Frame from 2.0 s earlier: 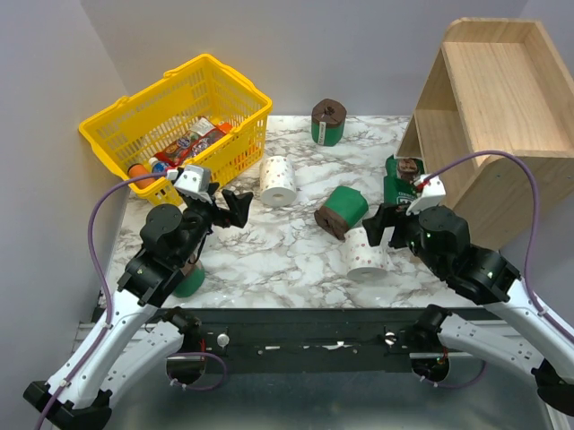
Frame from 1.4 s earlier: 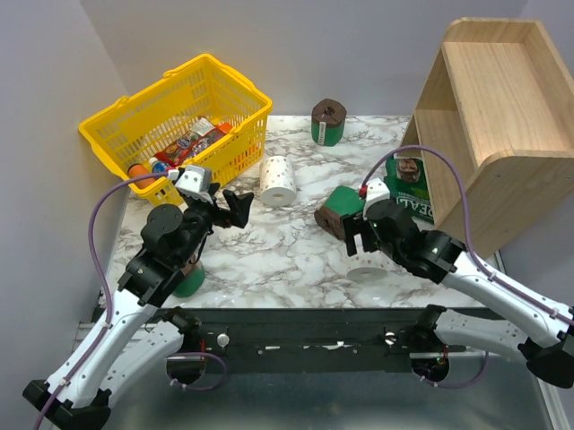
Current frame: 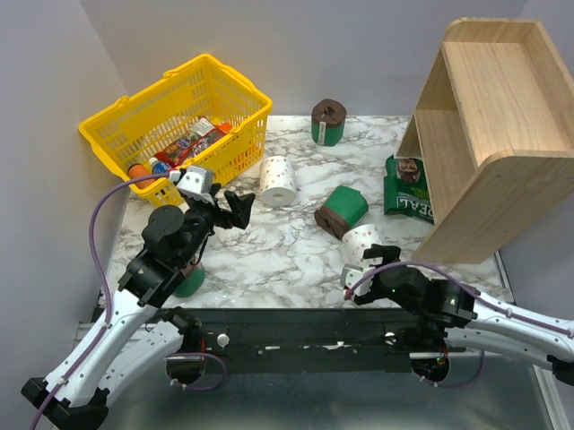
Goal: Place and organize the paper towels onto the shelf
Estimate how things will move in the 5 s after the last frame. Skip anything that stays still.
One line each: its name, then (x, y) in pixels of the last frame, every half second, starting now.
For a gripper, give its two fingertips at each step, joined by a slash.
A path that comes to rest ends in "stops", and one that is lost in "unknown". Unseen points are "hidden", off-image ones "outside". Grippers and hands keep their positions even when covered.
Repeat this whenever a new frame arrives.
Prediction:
white patterned paper roll: (366, 251) (367, 250) (361, 245) (337, 263) (340, 273) (345, 272) (348, 271) (348, 271) (348, 271) (348, 271) (339, 205)
robot's left gripper: (221, 184)/(253, 193) (219, 183)/(251, 192) (216, 183)/(249, 192) (215, 183)/(248, 191) (213, 182)/(246, 190) (211, 182)/(245, 190) stops
robot's right gripper: (366, 274)/(371, 246) (376, 267)/(377, 244) (368, 253)/(368, 244) (344, 258)/(345, 246) (363, 285)/(362, 274) (349, 278)/(353, 246) (326, 271)/(345, 251) (323, 273)/(345, 259) (324, 273)/(346, 261) (333, 270)/(341, 264) (335, 208)/(344, 199)

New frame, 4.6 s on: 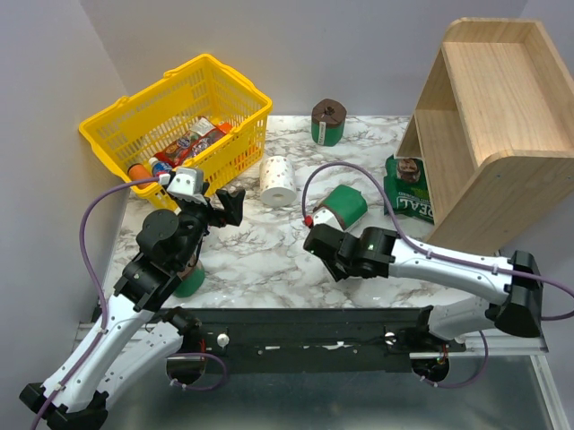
white patterned paper roll: (348, 271) (368, 174) (468, 90) (523, 88) (513, 81) (515, 70) (518, 64) (514, 64) (512, 59) (507, 45) (504, 37)
robot's right gripper: (336, 267)/(344, 261) (344, 171)/(354, 162) (470, 84)/(491, 76) (493, 92)/(512, 82) (486, 92)/(502, 82) (494, 64)/(522, 49) (500, 47)/(544, 35) (506, 75)/(547, 76) (495, 75)/(527, 76) (487, 55)/(518, 55) (482, 46)/(514, 45)

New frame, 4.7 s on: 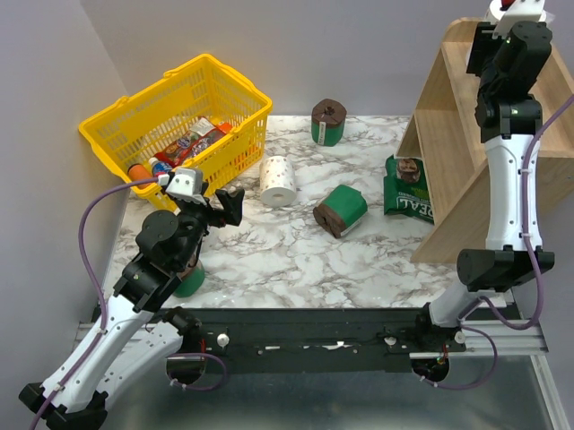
robot's left gripper: (209, 182)/(243, 189) (211, 183)/(244, 189) (199, 182)/(235, 185) (161, 190)/(198, 184) stops
robot's right gripper: (484, 48)/(514, 49) (476, 55)/(515, 53) (391, 93)/(428, 76) (282, 186)/(295, 162) (278, 196)/(286, 173) (275, 193)/(281, 171) (276, 183)/(280, 169) (285, 181)/(291, 171) (279, 199)/(292, 177) (280, 204)/(290, 179) (284, 188)/(292, 170)

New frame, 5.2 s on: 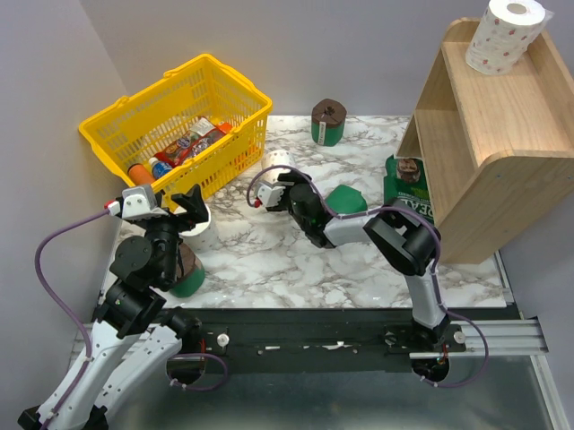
white patterned paper roll: (279, 174) (282, 172) (288, 175) (297, 238) (326, 270) (324, 272) (324, 272) (324, 272) (324, 272) (344, 222) (406, 130)
robot's right gripper: (283, 188)/(291, 170) (284, 178)/(288, 169) (291, 178)/(296, 169) (306, 236)/(311, 227) (329, 267)/(337, 256) (320, 260)/(336, 245) (306, 276)/(322, 257) (308, 282)/(322, 263) (313, 278)/(320, 268) (315, 246)/(320, 236) (389, 134)/(400, 124)

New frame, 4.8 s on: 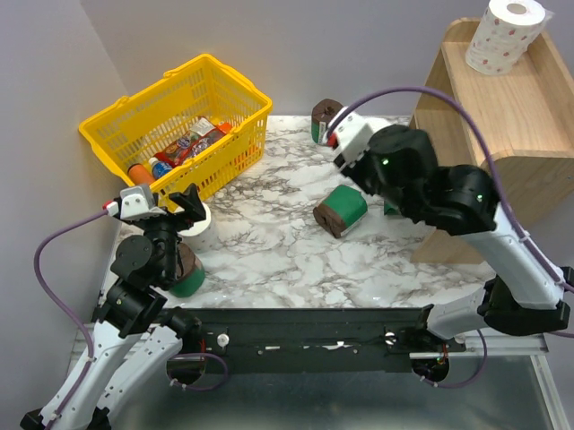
white patterned paper roll: (373, 148) (474, 93) (515, 83) (520, 78) (524, 68) stops
robot's left gripper: (156, 192)/(192, 183) (155, 192)/(191, 183) (156, 192)/(192, 183) (158, 192)/(194, 183) (159, 192)/(195, 183) (159, 192)/(195, 183) (159, 192)/(194, 183) (166, 195)/(202, 185) (183, 205)/(213, 201) (196, 214)/(220, 213) (199, 219)/(214, 219)
robot's right gripper: (353, 163)/(362, 153) (446, 97)/(461, 88) (497, 90)/(513, 83) (485, 87)/(505, 77) (495, 64)/(528, 50) (494, 66)/(537, 56) (467, 91)/(499, 88) (418, 140)/(440, 134) (377, 184)/(393, 173) (373, 198)/(388, 185) (374, 201)/(389, 188)

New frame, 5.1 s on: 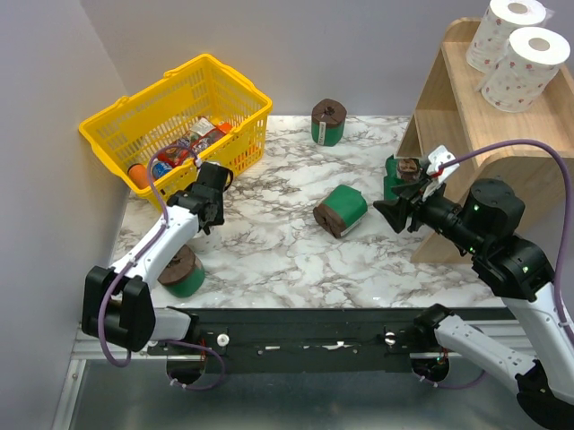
white patterned paper roll: (199, 228) (249, 234) (273, 240) (273, 240) (273, 240) (273, 240) (273, 240) (308, 214) (374, 166) (439, 117) (508, 102)
robot's left gripper: (202, 219)/(215, 219) (256, 224)/(267, 227) (279, 217)/(306, 225) (199, 186)/(233, 184) (156, 201)/(192, 192) (142, 205)/(178, 191) (142, 205)/(178, 191) (142, 204)/(178, 190) (143, 204)/(179, 191) (148, 202)/(184, 190) (150, 201)/(186, 190)
robot's right gripper: (374, 202)/(389, 189) (375, 205)/(390, 192) (371, 205)/(385, 193) (313, 221)/(325, 209) (255, 240)/(269, 228) (250, 243)/(266, 231) (255, 246)/(268, 235) (259, 243)/(267, 236) (283, 198)/(290, 187) (390, 123)/(402, 114) (474, 106)/(492, 100)

